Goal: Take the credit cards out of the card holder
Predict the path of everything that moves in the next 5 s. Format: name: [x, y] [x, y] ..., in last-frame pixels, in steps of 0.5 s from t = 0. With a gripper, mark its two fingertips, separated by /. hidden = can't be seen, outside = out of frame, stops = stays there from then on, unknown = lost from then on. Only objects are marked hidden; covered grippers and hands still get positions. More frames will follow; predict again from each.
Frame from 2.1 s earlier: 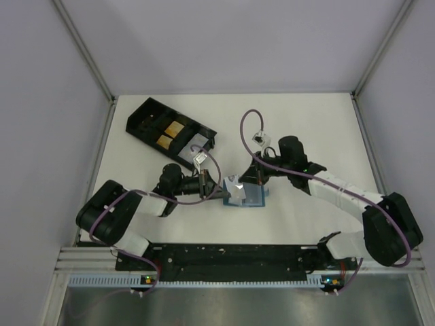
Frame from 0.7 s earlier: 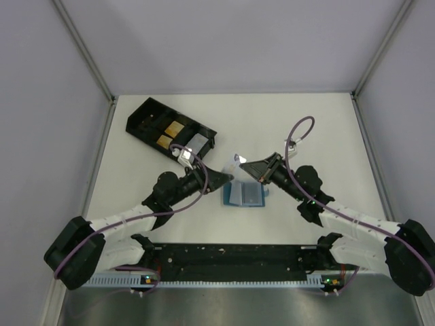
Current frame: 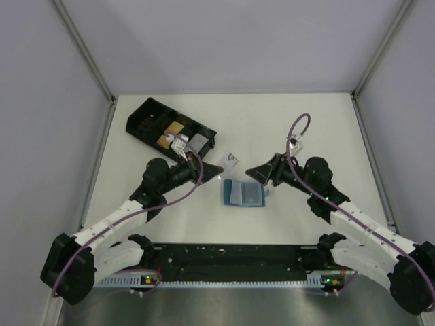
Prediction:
silver credit card: [226, 165] [232, 180] [230, 182] [222, 174] [220, 164] [218, 160] [202, 150] [196, 139] [196, 141] [195, 142] hidden
robot's left gripper: [223, 169]/[223, 169] [225, 182]/[225, 182] [222, 190]/[223, 190] [205, 174]/[216, 179] [212, 166]/[218, 164] [217, 160]/[217, 160] [186, 147]/[186, 147] [193, 133]/[193, 133] [196, 134]/[197, 133] [187, 144]/[200, 131] [190, 144]/[206, 137]
robot's right gripper: [246, 171]/[254, 169] [240, 179]/[244, 170] [234, 185]/[234, 185] [233, 170]/[233, 170] [231, 163]/[231, 163] [230, 163]/[231, 164] [242, 166]/[253, 168] [249, 171]/[264, 171] [251, 172]/[267, 173] [253, 173]/[268, 174] [256, 179]/[273, 179]

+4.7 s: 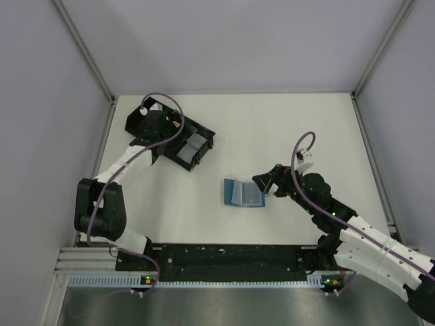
robot's left gripper: [181, 142]/[196, 129] [215, 164]/[231, 164] [232, 186]/[242, 187] [227, 198]/[229, 198] [226, 201]/[227, 201] [226, 202]/[227, 202] [228, 203]/[229, 203] [228, 204]/[228, 204] [222, 195]/[225, 195] [240, 187]/[246, 187] [239, 193]/[245, 192]
robot's right gripper: [254, 176]/[271, 177] [254, 181]/[270, 181] [253, 183]/[263, 184] [252, 187]/[260, 188] [250, 188]/[257, 189] [246, 189]/[251, 189] [237, 189]/[241, 189] [229, 185]/[234, 185] [244, 181]/[248, 181] [252, 185]/[255, 185] [255, 187]/[258, 187]

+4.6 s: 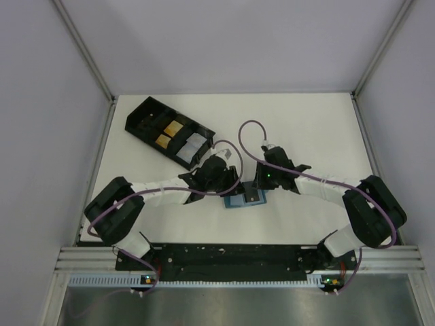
black credit card: [251, 192] [250, 192] [249, 193] [248, 193] [248, 193] [248, 193] [246, 194] [245, 195] stops
robot's left gripper: [240, 192]/[246, 191] [240, 194]/[246, 193] [243, 194]/[246, 193] [243, 195]/[243, 195] [243, 195]/[243, 195] [243, 195]/[243, 195] [241, 196]/[241, 196] [238, 197]/[238, 197] stops

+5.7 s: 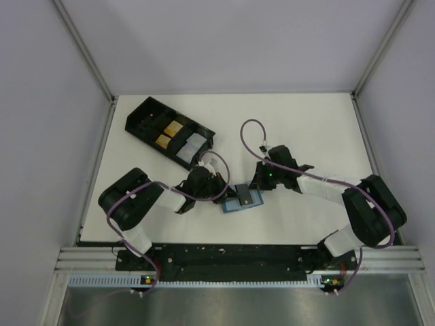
black credit card: [243, 194] [243, 195] [242, 195] [240, 196] [234, 198] [230, 197] [236, 194] [241, 195] [241, 184] [235, 165] [231, 157]
robot's left gripper: [239, 196]/[239, 196] [239, 197]/[239, 196] [238, 197]/[238, 197] [236, 199]/[236, 199] [229, 201]/[229, 201] [225, 200]/[225, 200] [232, 195]/[232, 195] [234, 194]/[234, 194] [222, 179]/[231, 184] [209, 164]/[219, 166] [217, 163]/[223, 163]
robot's right gripper: [249, 188]/[249, 188] [248, 190]/[248, 190] [249, 189]/[249, 189] [249, 188]/[249, 188] [249, 188]/[249, 188] [255, 188]/[256, 188] [236, 181]/[246, 173] [237, 187]/[237, 186] [238, 179]/[238, 179] [238, 159]/[238, 159] [244, 143]/[244, 143]

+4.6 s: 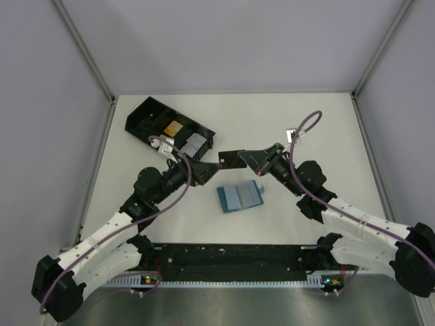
black credit card: [232, 160] [231, 156] [229, 153] [222, 156] [225, 163] [229, 165] [228, 162] [212, 149] [180, 130] [145, 109] [142, 110]
robot's left gripper: [211, 164]/[220, 164] [220, 162]/[225, 162] [221, 159]/[225, 159] [219, 158]/[219, 158] [221, 162]/[221, 162] [226, 167]/[227, 168] [226, 163]/[228, 165] [214, 153]/[214, 153] [157, 119]/[157, 119] [142, 107]/[142, 107] [146, 112]/[146, 112]
robot's right gripper: [239, 152]/[239, 152] [242, 143]/[242, 143] [238, 146]/[238, 146] [233, 153]/[233, 153] [234, 166]/[239, 160] [232, 173]/[232, 173] [230, 167]/[230, 167] [232, 165]/[237, 162] [242, 170]/[256, 166] [242, 177]/[257, 172] [243, 178]/[257, 174]

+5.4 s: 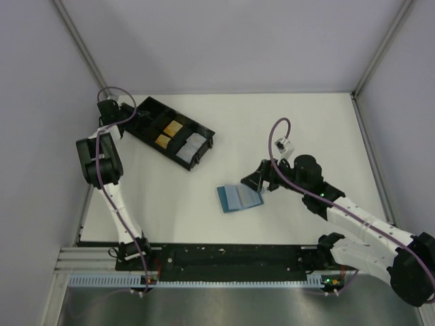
robot's left gripper: [147, 115]/[148, 112] [137, 122]/[145, 108] [147, 129]/[159, 118] [208, 161]/[221, 160] [226, 190]/[234, 191] [222, 206]/[223, 206] stops
robot's right gripper: [242, 179]/[256, 175] [244, 180]/[258, 175] [248, 188]/[263, 184] [246, 184]/[259, 182] [247, 188]/[257, 187] [248, 192]/[255, 191] [247, 194]/[254, 193] [239, 193]/[244, 192] [241, 191]/[254, 189] stops

